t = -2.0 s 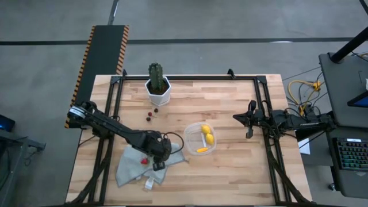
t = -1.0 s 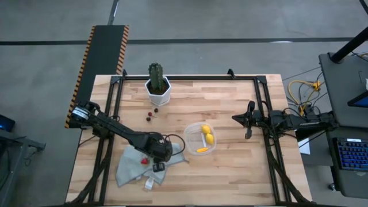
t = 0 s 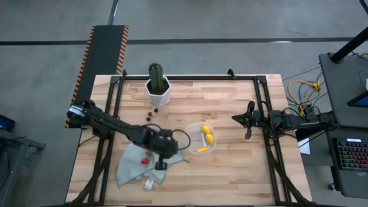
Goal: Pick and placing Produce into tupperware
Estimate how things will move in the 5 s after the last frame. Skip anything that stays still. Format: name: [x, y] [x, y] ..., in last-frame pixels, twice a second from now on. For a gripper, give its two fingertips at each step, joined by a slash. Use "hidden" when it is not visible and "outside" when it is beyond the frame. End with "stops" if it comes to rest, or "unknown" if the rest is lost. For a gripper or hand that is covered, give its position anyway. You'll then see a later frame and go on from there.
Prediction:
robot's left gripper: [173, 154]/[173, 154] [190, 138]/[190, 138] [194, 135]/[194, 135] [193, 136]/[193, 136] [194, 135]/[194, 135] [194, 133]/[193, 136] [185, 139]/[183, 143] [167, 153]/[166, 156] [153, 153]/[153, 157] [153, 156]/[153, 160] [151, 154]/[150, 158]

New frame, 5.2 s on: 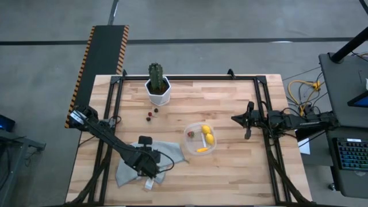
robot's left gripper: [151, 154]/[151, 158] [152, 154]/[152, 158] [152, 154]/[152, 158] [153, 154]/[152, 158] [152, 156]/[152, 156] [154, 154]/[154, 154] [162, 150]/[162, 150] [184, 141]/[184, 141] [194, 139]/[194, 139] stops

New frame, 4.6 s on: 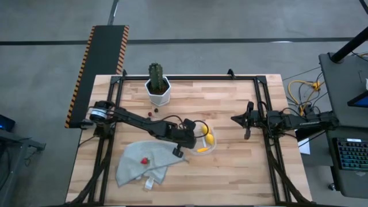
robot's left gripper: [193, 141]/[193, 141] [193, 140]/[193, 140] [194, 138]/[192, 142] [185, 133]/[184, 137] [161, 144]/[161, 148] [154, 155]/[154, 159] [150, 157]/[151, 161] [150, 158]/[151, 162] [151, 158]/[151, 162] [149, 157]/[150, 161] [148, 159]/[148, 159]

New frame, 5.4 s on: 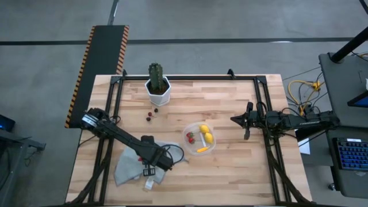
strawberry: [143, 159] hidden hidden hidden hidden hidden hidden [195, 150] stops
robot's left gripper: [149, 158]/[149, 158] [155, 150]/[155, 150] [181, 136]/[181, 136] [197, 138]/[197, 138] [200, 144]/[200, 144] [199, 146]/[199, 146] [199, 146]/[198, 147] [198, 142]/[197, 145] [172, 119]/[172, 122] [155, 116]/[156, 118] [150, 119]/[152, 122]

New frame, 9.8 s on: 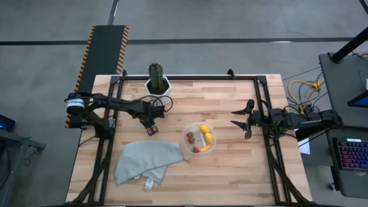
robot's left gripper: [150, 121]/[151, 123] [149, 120]/[152, 126] [152, 119]/[154, 125] [153, 118]/[155, 125] [154, 119]/[155, 125] [154, 121]/[155, 123] [155, 120]/[156, 122] [166, 120]/[166, 122] [186, 124]/[186, 127] [196, 129]/[196, 132] [197, 129]/[196, 133]

